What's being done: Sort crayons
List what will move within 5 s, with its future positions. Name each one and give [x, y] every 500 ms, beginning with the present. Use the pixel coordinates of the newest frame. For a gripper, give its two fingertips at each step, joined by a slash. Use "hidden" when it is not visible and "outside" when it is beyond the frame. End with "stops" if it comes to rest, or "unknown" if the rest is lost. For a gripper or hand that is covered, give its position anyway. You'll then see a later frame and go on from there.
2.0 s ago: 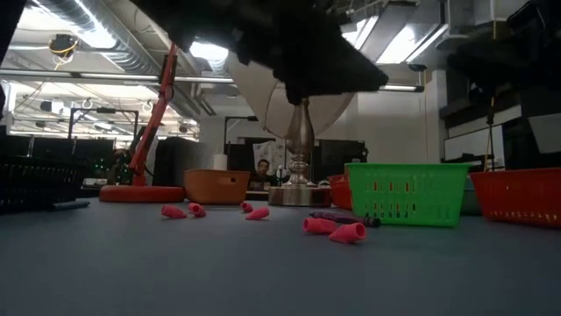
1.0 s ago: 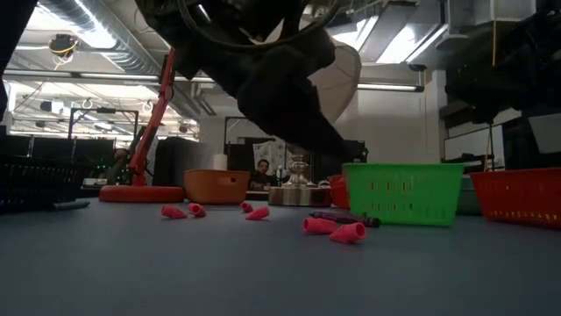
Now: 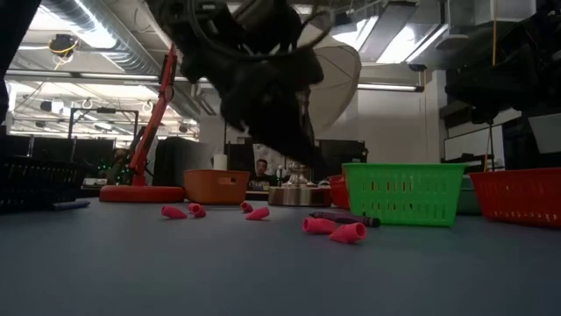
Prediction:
purple crayon: [345, 219] [345, 219] [345, 219] [345, 219] [343, 218] [317, 199] [266, 160] [227, 128] hidden hidden hidden
robot's left gripper: [327, 168]/[325, 167] [323, 203]/[321, 203] [333, 195]/[329, 196] [326, 222]/[322, 225] [321, 226]/[320, 226] [310, 215]/[310, 215] [249, 153]/[249, 153] [210, 127]/[210, 127] [200, 135]/[200, 136] [200, 140]/[203, 143] [187, 151]/[192, 150]

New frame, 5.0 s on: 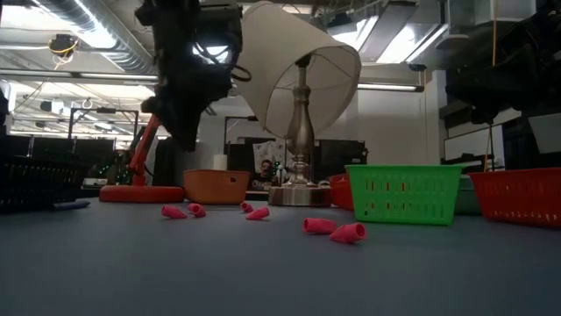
blue crayon: [68, 205] [68, 205] [68, 205] [68, 205] [68, 205] [68, 205] [67, 206] [66, 206] [94, 193] [130, 177] [57, 131]
black plastic basket: [37, 184] [37, 184] [32, 184] [19, 184] stops
robot's left gripper: [187, 151]/[192, 150] [145, 147]/[148, 148] [77, 174]/[77, 177] [52, 184]/[54, 186] [78, 191]/[84, 193] [82, 192]/[89, 195] [79, 193]/[87, 195] [72, 208]/[80, 211] [81, 211]/[82, 211] [134, 182]/[134, 182] [71, 116]/[71, 116]

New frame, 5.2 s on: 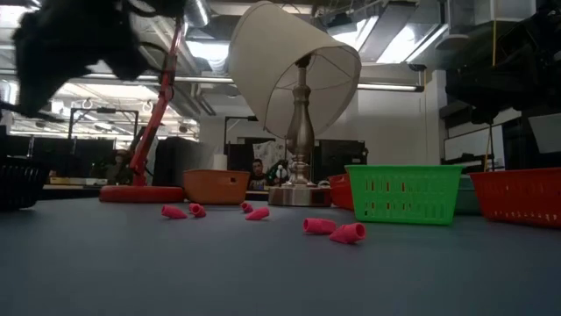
black plastic basket: [18, 184] [19, 184] [28, 184] [39, 184] stops
robot's left gripper: [21, 111]/[21, 111] outside [3, 181]/[3, 181] [32, 183]/[33, 185] [34, 165]/[38, 169] [90, 107]/[93, 108] [153, 51]/[154, 51] [196, 35]/[196, 35] [158, 55]/[158, 55] [140, 20]/[140, 20] [145, 54]/[145, 54]

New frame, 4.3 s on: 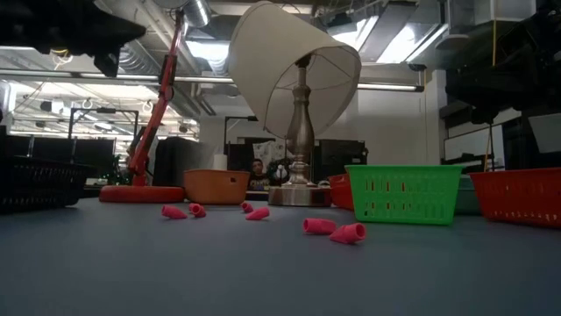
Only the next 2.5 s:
robot's left gripper: [147, 32]/[147, 32] [139, 39]/[139, 39] [144, 60]/[144, 60] [143, 72]/[143, 72] stops

